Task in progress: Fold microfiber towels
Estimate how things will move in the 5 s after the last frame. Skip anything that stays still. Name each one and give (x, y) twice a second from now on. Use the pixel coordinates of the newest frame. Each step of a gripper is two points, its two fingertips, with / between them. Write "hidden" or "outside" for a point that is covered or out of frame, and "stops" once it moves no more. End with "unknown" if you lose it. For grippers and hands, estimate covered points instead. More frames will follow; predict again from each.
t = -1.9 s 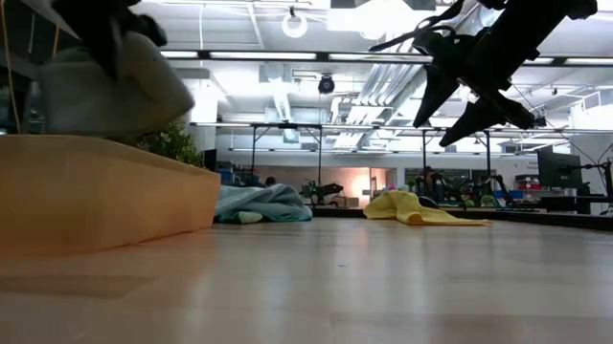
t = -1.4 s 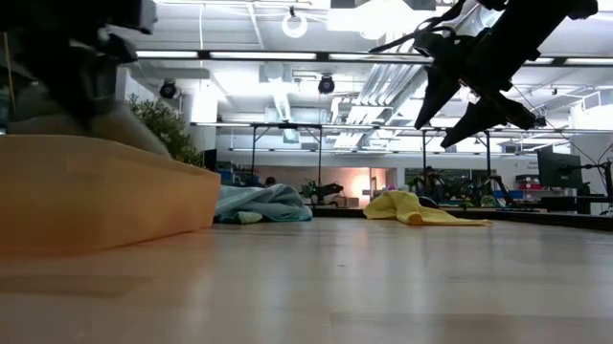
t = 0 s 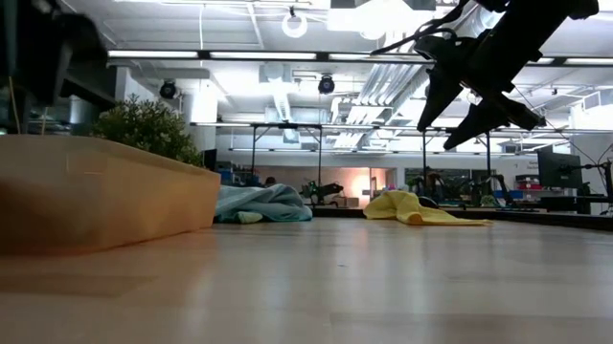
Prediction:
robot's left gripper: (52, 103)/(10, 75) (181, 32)/outside (235, 18)/outside (235, 20)/outside (235, 24)/outside (235, 29)/outside stops
robot's right gripper: (419, 131)/(444, 148) (421, 120)/(442, 138) (427, 119)/(448, 133) (453, 194)/(475, 195) (471, 226)/(487, 223) (462, 225)/(475, 226) (445, 190)/(453, 194) (449, 188)/(452, 189) (459, 194)/(474, 195) (473, 231)/(480, 230) (468, 230)/(469, 229)

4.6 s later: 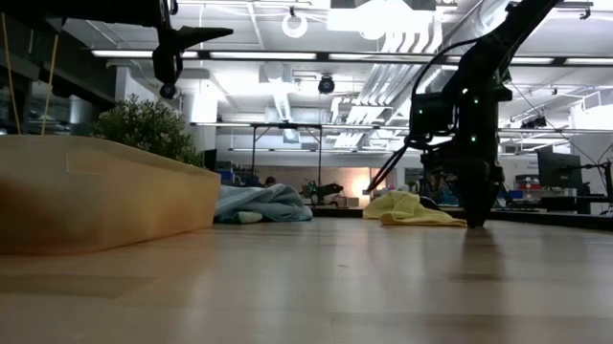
yellow microfiber towel: (408, 211) (416, 206) (421, 189) (370, 172) (384, 181) (395, 188) (395, 188) (395, 188) (394, 187) (376, 142) (364, 75)
robot's left gripper: (234, 30)/outside (234, 32)/outside (240, 9)/outside (285, 70)/(294, 35) (318, 152)/(336, 132) (312, 179)/(322, 182) (322, 207)/(329, 213) (322, 187)/(330, 197) (329, 208)/(332, 210) (305, 124)/(305, 124) outside
robot's right gripper: (474, 233)/(480, 231) (467, 229)/(467, 229) (433, 129)/(433, 129) (384, 80)/(384, 80) (407, 111)/(407, 111) (409, 109)/(409, 109) (409, 108)/(409, 108) (409, 108)/(409, 108) (406, 106)/(406, 106) (430, 67)/(430, 67) (444, 16)/(444, 16)

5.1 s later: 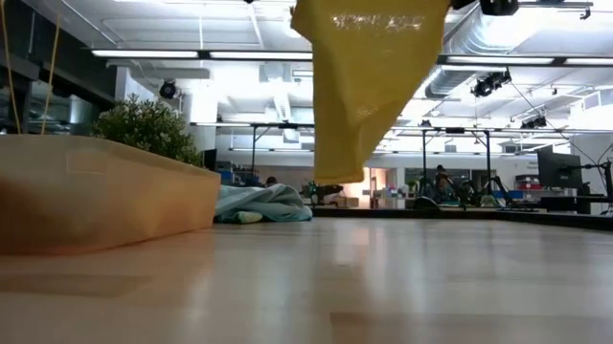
yellow microfiber towel: (366, 63) (596, 158) (563, 129) (544, 132) (524, 135) (518, 137) (502, 131) (397, 84) (400, 93) (437, 119) (464, 147)
robot's left gripper: outside outside outside (384, 85)/(392, 75) (417, 154)/(434, 143) (426, 164)/(446, 159) (423, 155)/(423, 154) outside outside outside (303, 104)/(303, 104)
robot's right gripper: (455, 10)/(455, 10) outside outside outside outside outside outside outside outside outside (606, 11)/(606, 11)

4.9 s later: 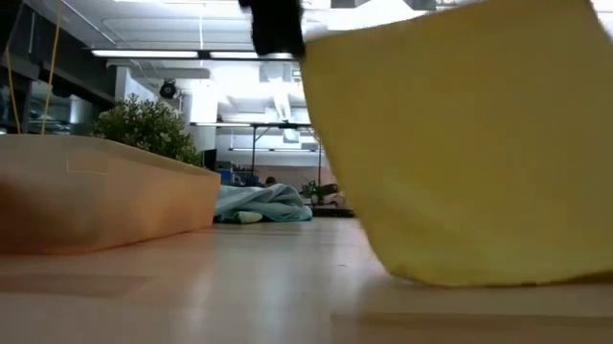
yellow microfiber towel: (466, 140) (459, 176) (452, 212) (443, 212) (444, 205) (448, 199) (452, 203) (456, 219) (460, 236) stops
robot's left gripper: (301, 67)/(301, 67) (340, 149)/(340, 149) (331, 184)/(331, 184) (326, 172)/(326, 172) (311, 159)/(311, 159) (313, 146)/(313, 146) (333, 171)/(333, 171) (323, 219)/(323, 219) (321, 210)/(318, 210) (365, 120)/(364, 109) (337, 205)/(340, 204)
robot's right gripper: outside (582, 138)/(582, 138) (544, 196)/(544, 196) (527, 181)/(527, 181) (568, 159)/(568, 159) outside outside outside outside outside (581, 141)/(586, 158)

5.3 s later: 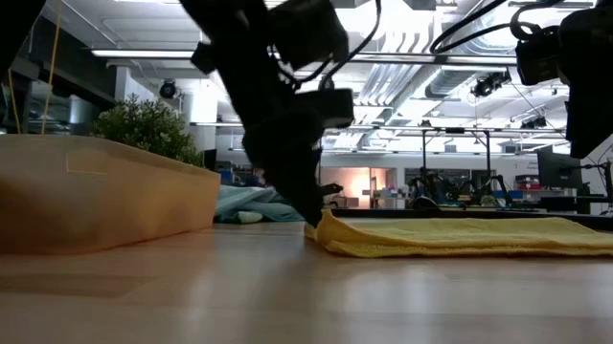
yellow microfiber towel: (460, 236) (446, 234) (436, 232) (436, 232) (436, 232) (436, 232) (437, 232) (438, 231) (431, 224) (422, 214) (424, 208)
robot's left gripper: (321, 226)/(324, 229) (305, 227)/(304, 232) (313, 173)/(313, 175) (299, 218)/(300, 217) (297, 229)/(297, 228) (297, 230)/(298, 230) (296, 230)/(297, 231) (298, 229)/(299, 230) (307, 203)/(307, 203) (294, 193)/(294, 193) (295, 176)/(295, 176)
robot's right gripper: (573, 142)/(578, 158) (546, 143)/(565, 158) (546, 144)/(564, 158) (546, 144)/(564, 158) (560, 151)/(562, 163) (528, 208)/(521, 212) (527, 234)/(515, 233) (520, 236)/(519, 236) (513, 220)/(513, 220) (507, 197)/(507, 198) (529, 180)/(529, 180)

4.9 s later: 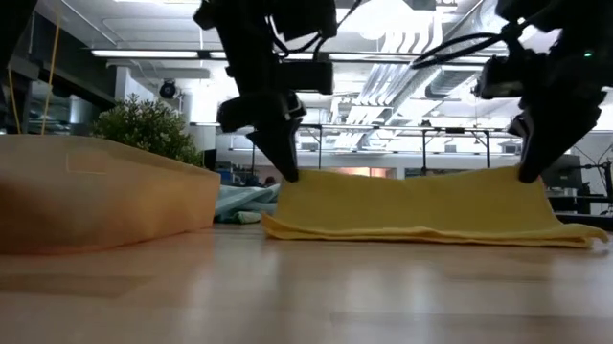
yellow microfiber towel: (423, 209) (429, 204) (429, 203) (422, 196) (420, 196) (421, 202) (416, 208) (418, 223) stops
robot's left gripper: (295, 179)/(295, 179) (292, 173)/(292, 173) (282, 180)/(282, 180) (292, 172)/(292, 172) (295, 174)/(295, 174) (288, 188)/(288, 188) (283, 193)/(281, 196) (286, 138)/(277, 140) (312, 141)/(314, 132) (290, 178)/(297, 171) (253, 206)/(254, 206)
robot's right gripper: (523, 182)/(523, 182) (556, 174)/(556, 174) (549, 170)/(549, 170) (517, 154)/(517, 154) (531, 172)/(531, 172) (549, 192)/(549, 192) (560, 197)/(551, 193) (576, 163)/(557, 158) (564, 153)/(586, 176) (543, 201)/(581, 231) (523, 214)/(559, 243)

